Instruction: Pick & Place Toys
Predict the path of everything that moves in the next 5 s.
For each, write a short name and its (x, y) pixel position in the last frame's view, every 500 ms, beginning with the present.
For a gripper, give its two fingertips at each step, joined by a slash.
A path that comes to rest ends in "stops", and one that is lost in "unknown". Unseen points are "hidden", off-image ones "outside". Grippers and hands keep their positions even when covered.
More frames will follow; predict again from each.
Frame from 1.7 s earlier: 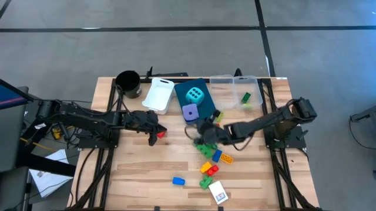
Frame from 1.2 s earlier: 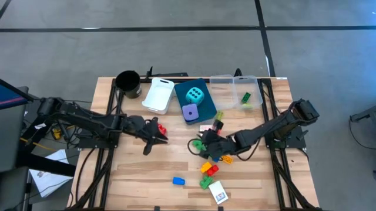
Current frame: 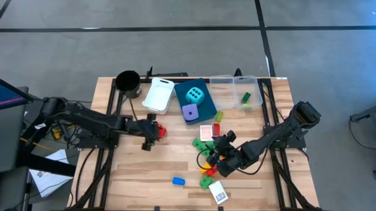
large red block: (158, 130) (158, 130) (161, 129) (163, 128) (166, 126) (170, 124) (173, 121) (165, 103) (161, 95) (165, 100) (170, 109)
robot's left gripper: (162, 130)/(161, 137) (153, 125)/(152, 132) (157, 125)/(156, 132) (160, 126)/(159, 130) (161, 127)/(161, 131) (166, 124)/(166, 125) (169, 121)/(169, 121) (158, 100)/(158, 100) (157, 96)/(157, 96) (159, 98)/(159, 99) (158, 95)/(161, 101)
robot's right gripper: (205, 144)/(212, 137) (205, 144)/(211, 137) (204, 144)/(210, 137) (204, 144)/(210, 137) (204, 144)/(210, 137) (204, 144)/(210, 138) (203, 145)/(209, 139) (203, 145)/(209, 139) (208, 136)/(216, 130) (208, 139)/(215, 133) (207, 140)/(214, 133)

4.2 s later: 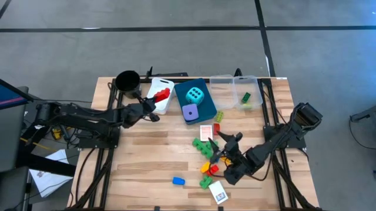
large red block: (162, 95) (167, 104) (172, 112) (175, 117) (175, 117) (175, 117) (175, 116) (175, 116) (176, 116) (178, 117) (179, 116)
robot's left gripper: (157, 96)/(157, 96) (159, 97)/(161, 101) (157, 95)/(162, 101) (169, 120)/(170, 128) (168, 119)/(168, 125) (171, 117)/(171, 122) (171, 112)/(171, 117) (172, 115)/(172, 119) (173, 113)/(174, 118) stops

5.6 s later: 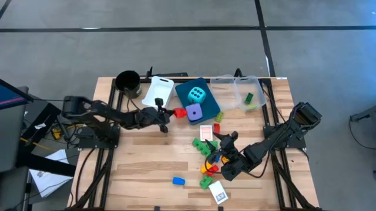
large red block: (179, 113) (168, 106) (158, 97) (157, 91) (157, 91) (157, 93) (155, 102) (156, 110) stops
white plastic bin: (158, 94) (158, 94) (159, 94) (159, 94) (159, 94) (159, 94) (157, 96) (155, 102) stops
robot's left gripper: (175, 111)/(175, 111) (160, 96)/(160, 96) (154, 94)/(156, 97) (164, 104)/(167, 111) (151, 98)/(151, 98) (146, 102)/(147, 102) (157, 108)/(157, 108) (165, 118)/(165, 118) (164, 121)/(164, 121) (144, 109)/(144, 109) (138, 103)/(138, 103)
robot's right gripper: (206, 140)/(213, 133) (205, 141)/(212, 134) (205, 141)/(212, 134) (215, 123)/(222, 119) (222, 112)/(227, 110) (221, 113)/(225, 111) (207, 122)/(211, 119) (204, 130)/(206, 127) (205, 124)/(206, 122) stops

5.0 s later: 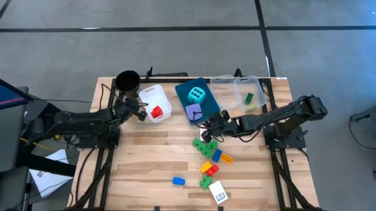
white plastic bin: (155, 103) (160, 103) (162, 103) stops
robot's left gripper: (138, 103)/(138, 103) (147, 98)/(147, 98) (147, 97)/(147, 97) (147, 97)/(147, 97) (153, 97)/(153, 97) (149, 96)/(149, 96) (151, 102)/(151, 102) (153, 97)/(153, 97) (159, 97)/(159, 97) stops
robot's right gripper: (203, 124)/(205, 122) (203, 126)/(204, 124) (204, 132)/(206, 130) (199, 121)/(199, 121) (178, 124)/(178, 124) (182, 127)/(183, 127) (186, 130)/(186, 130) (186, 130)/(186, 130) (220, 107)/(220, 107) (227, 89)/(227, 89) (243, 82)/(243, 82)

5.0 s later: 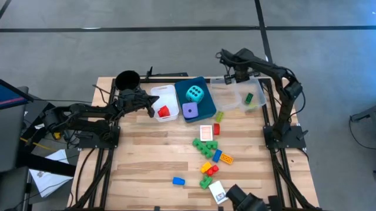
large red block: (163, 111) (163, 111) (157, 112) stops
white plastic bin: (164, 103) (164, 103) (158, 104) stops
dark teal tray: (196, 100) (196, 100) (187, 101) stops
turquoise die: (195, 94) (195, 94) (189, 96) stops
purple die: (190, 110) (190, 110) (180, 109) (177, 108) stops
clear hinged box: (237, 93) (237, 93) (227, 93) (224, 93) stops
dark green brick: (248, 98) (248, 98) (239, 98) (236, 98) stops
robot's left gripper: (159, 97)/(159, 97) (159, 97)/(159, 97) (159, 96)/(159, 96) (159, 96)/(159, 96) (165, 109)/(165, 109) (168, 121)/(168, 122) (178, 125)/(176, 133) (191, 135)/(189, 143) (193, 137)/(189, 146) (198, 139)/(195, 148) (198, 140)/(194, 149)
robot's right gripper: (243, 82)/(243, 82) (245, 103)/(245, 103) (228, 98)/(228, 98) (225, 92)/(225, 92) (216, 97)/(216, 97) (209, 134)/(209, 134) (210, 138)/(212, 137) (209, 147)/(215, 142) stops

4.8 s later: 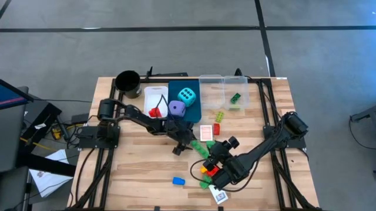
long green block: (201, 150) (201, 149) (203, 150) (208, 155) (209, 156) (209, 156) (209, 156) (207, 161) (199, 140) (191, 120) (182, 100)
small green block: (212, 145) (212, 145) (212, 145) (212, 145) (212, 145) (212, 145) (212, 145) (212, 144) (216, 141) (219, 139) (223, 137)
yellow block: (206, 167) (206, 167) (206, 167) (199, 172) stops
robot's left gripper: (197, 141)/(193, 150) (197, 141)/(194, 148) (196, 143)/(195, 146) (191, 130)/(191, 130) (191, 144)/(188, 148) (203, 144)/(197, 154) (208, 146)/(202, 155) (204, 154)/(198, 162) (201, 156)/(198, 160) (198, 136)/(196, 140) (173, 98)/(175, 103)

